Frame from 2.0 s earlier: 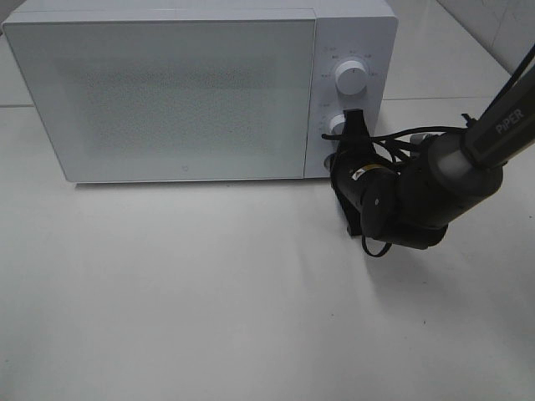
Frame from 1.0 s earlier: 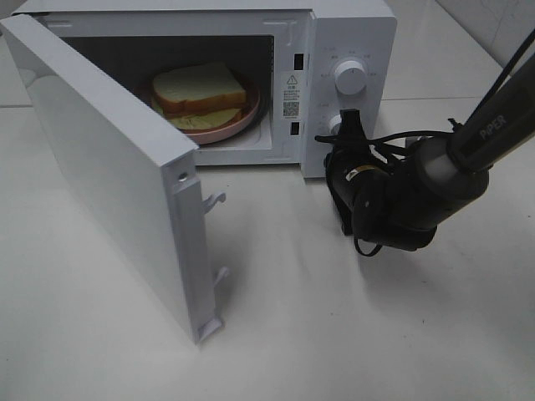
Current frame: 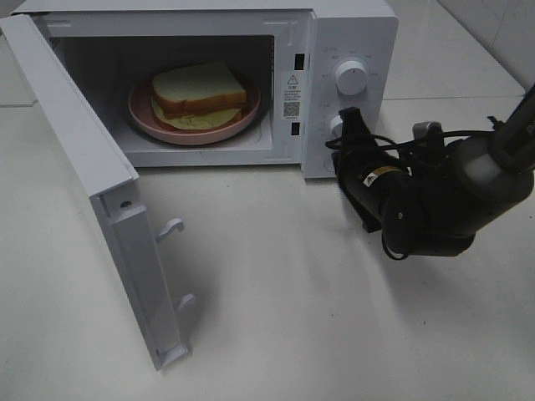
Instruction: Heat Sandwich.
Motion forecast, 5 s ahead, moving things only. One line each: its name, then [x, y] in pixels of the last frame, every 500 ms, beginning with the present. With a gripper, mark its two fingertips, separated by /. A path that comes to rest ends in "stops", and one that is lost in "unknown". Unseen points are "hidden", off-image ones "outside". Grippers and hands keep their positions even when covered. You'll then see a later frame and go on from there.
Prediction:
right gripper: [339, 158]/[340, 164] [387, 158]/[389, 165] [425, 162]/[427, 168] [437, 130]/[438, 134] [409, 125]/[402, 126] [406, 128]/[396, 133] [433, 159]/[402, 179] [443, 157]/[392, 184] [432, 121]/[366, 147] [404, 107]/[340, 135] [332, 99]/[279, 122]

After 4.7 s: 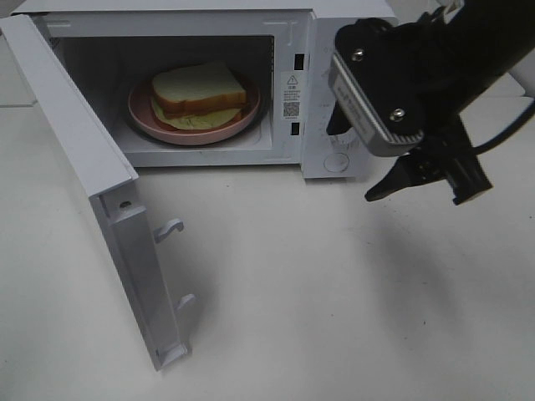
right gripper: [390, 104]/[328, 132] [293, 95]/[246, 116] [247, 94]/[214, 116] [233, 94]/[213, 121] [230, 92]/[217, 125] [228, 91]/[222, 129] [227, 94]/[223, 132] [225, 101]/[222, 135] [223, 109]/[221, 136] [221, 122]/[220, 134] [222, 126]/[222, 134]

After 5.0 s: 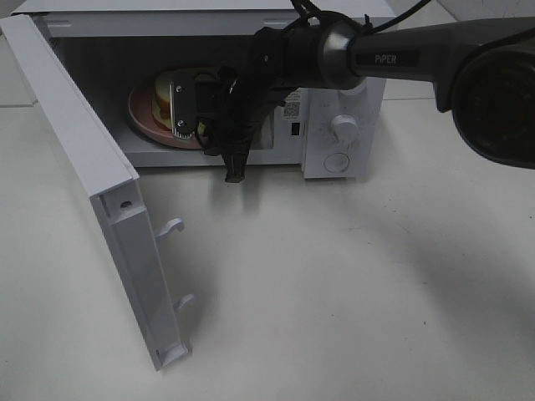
pink plate with sandwich: [194, 109] [202, 111] [200, 113] [197, 116] [189, 120] [187, 125] [197, 143] [221, 164] [260, 187] [321, 203] [394, 210]
right gripper: [222, 126]/[222, 134] [230, 128]/[229, 135] [230, 128]/[229, 135] [229, 128]/[228, 135] [227, 129]/[225, 136] [228, 133]/[227, 140] [246, 151]/[243, 159] [279, 175]/[276, 183] [327, 201]/[325, 210] [380, 218]/[377, 227] [416, 227]/[413, 236]

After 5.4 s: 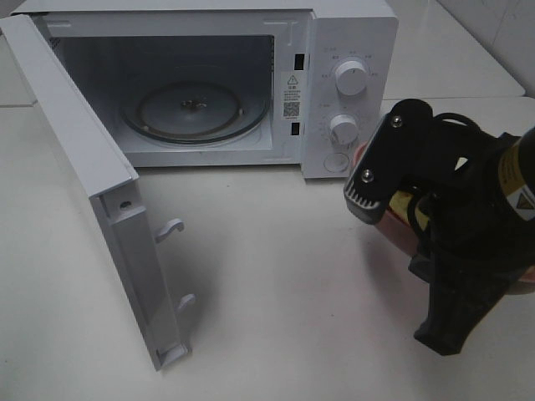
pink plate with sandwich: [451, 216] [508, 200] hidden hidden hidden [533, 249] [533, 247] stops
right gripper: [445, 234]/[442, 242] [462, 209]/[454, 217] [510, 185]/[500, 193] [528, 203]/[516, 212] [515, 228]/[492, 237] [499, 246]/[461, 252] [512, 211]/[473, 222] [524, 175]/[485, 191] [533, 146]/[494, 166] outside outside

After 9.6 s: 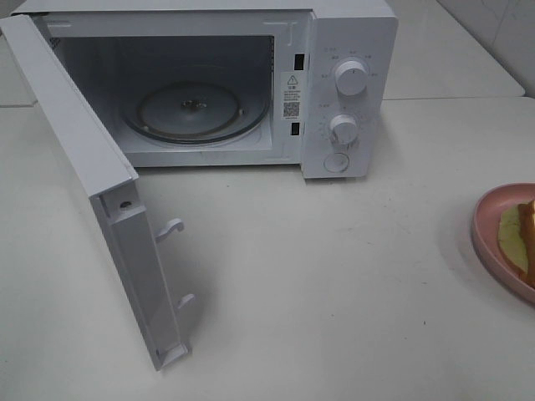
white microwave door: [99, 182] [99, 182] [99, 182] [99, 182] [99, 182] [99, 182] [99, 182] [135, 160] [161, 127] [171, 107] [171, 104]
left gripper: outside outside outside outside outside outside [36, 120]/[40, 128] [66, 105]/[71, 113] [115, 90]/[120, 96] [159, 84]/[164, 89] [187, 85]/[192, 91]

